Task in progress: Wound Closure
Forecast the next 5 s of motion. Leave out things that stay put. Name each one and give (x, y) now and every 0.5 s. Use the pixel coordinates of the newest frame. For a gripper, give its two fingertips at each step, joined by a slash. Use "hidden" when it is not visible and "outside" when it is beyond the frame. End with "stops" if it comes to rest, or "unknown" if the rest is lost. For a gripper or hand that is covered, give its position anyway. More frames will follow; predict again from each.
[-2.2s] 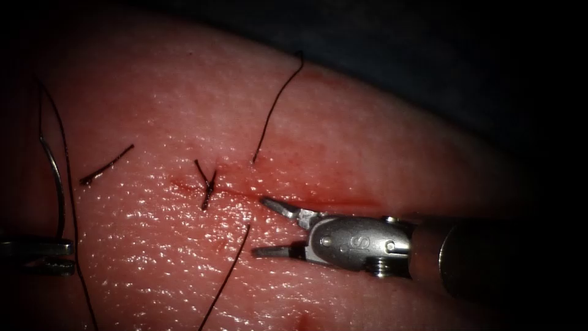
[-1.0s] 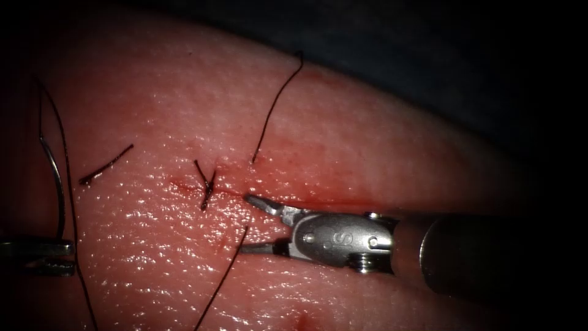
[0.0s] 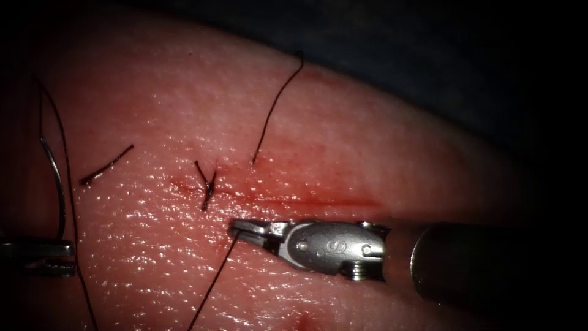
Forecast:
black suture thread: (238, 235) (241, 239) (245, 242) (247, 241) (249, 238) (250, 236) (250, 236) (249, 237) (248, 239) (247, 241) (249, 246)
right gripper: (231, 223)/(230, 233) outside outside outside outside outside (342, 263)/(339, 301) (318, 224)/(315, 270) (275, 226)/(274, 253) (232, 228)/(232, 236) (236, 255)/(236, 264)

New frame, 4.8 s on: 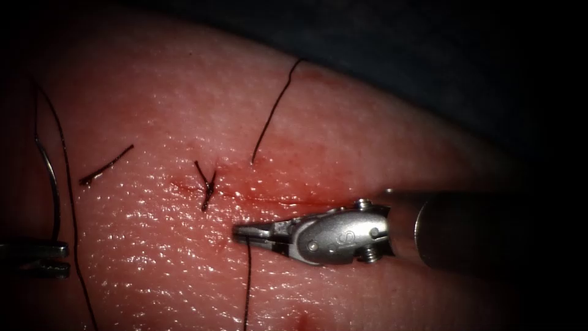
black suture thread: (248, 243) (250, 250) (247, 248) (250, 244) (253, 240) (254, 238) (254, 238) (254, 238) (255, 238) (257, 238) (261, 241)
right gripper: (233, 230)/(233, 238) (241, 293)/(241, 302) outside outside outside outside outside (372, 235)/(363, 294) (312, 199)/(306, 253) (258, 204)/(254, 247) (249, 236)/(249, 244)

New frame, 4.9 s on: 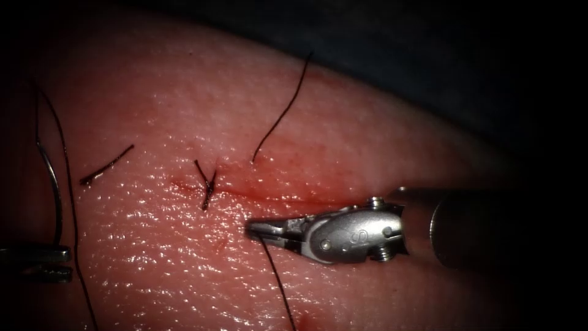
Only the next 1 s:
black suture thread: (262, 240) (255, 247) (252, 253)
right gripper: (247, 224)/(247, 233) (257, 281)/(257, 289) (259, 320)/(259, 323)

